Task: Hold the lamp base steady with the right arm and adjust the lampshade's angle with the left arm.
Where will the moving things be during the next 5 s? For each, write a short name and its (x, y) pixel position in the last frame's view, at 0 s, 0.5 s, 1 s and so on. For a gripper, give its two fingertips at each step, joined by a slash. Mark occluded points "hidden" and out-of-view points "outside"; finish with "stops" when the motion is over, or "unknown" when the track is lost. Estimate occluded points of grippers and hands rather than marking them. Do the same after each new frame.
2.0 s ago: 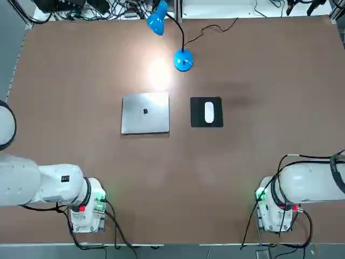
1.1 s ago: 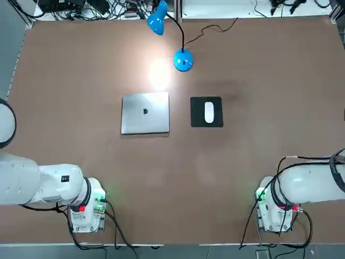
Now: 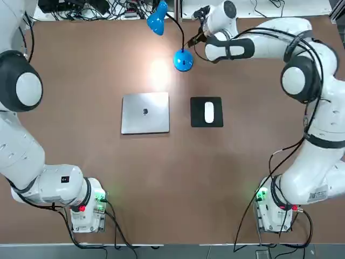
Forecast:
left gripper: outside outside outside outside outside (153, 12)/(158, 2) (161, 12)/(160, 1) (162, 14)/(160, 2) (162, 17)/(160, 3) (163, 17)/(161, 4) (165, 18)/(161, 5)
right gripper: (188, 46)/(196, 43) (186, 48)/(193, 45) (184, 50)/(190, 47) (182, 51)/(188, 49) stops

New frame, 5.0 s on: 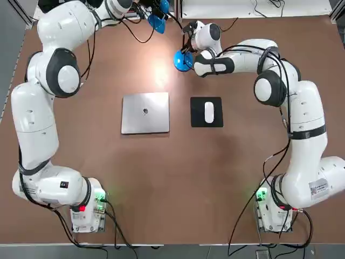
blue lampshade: (158, 18) (158, 18) (158, 18) (158, 19) (158, 21) (158, 22) (159, 25) (161, 26) (162, 27) (163, 29) (165, 31)
left gripper: (165, 18)/(161, 5) (166, 17)/(161, 6) (166, 16)/(161, 7) (167, 16)/(161, 7) (168, 16)/(161, 8) (168, 16)/(161, 9) (168, 17)/(161, 10) (168, 17)/(160, 12) (168, 17)/(159, 14) (168, 18)/(159, 16) (169, 20)/(160, 20)

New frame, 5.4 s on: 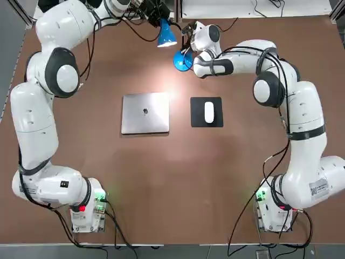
left gripper: (170, 21)/(161, 23) (170, 19)/(160, 25) (163, 8)/(155, 16) outside outside outside outside outside outside outside outside
right gripper: (181, 52)/(187, 50) (181, 52)/(187, 50) (181, 52)/(187, 50) (181, 51)/(187, 51) (180, 51)/(189, 51) (180, 48)/(190, 48) (189, 46)/(198, 43) (220, 35)/(227, 29) (267, 17)/(283, 20) (298, 9)/(321, 12) (297, 9)/(320, 9)

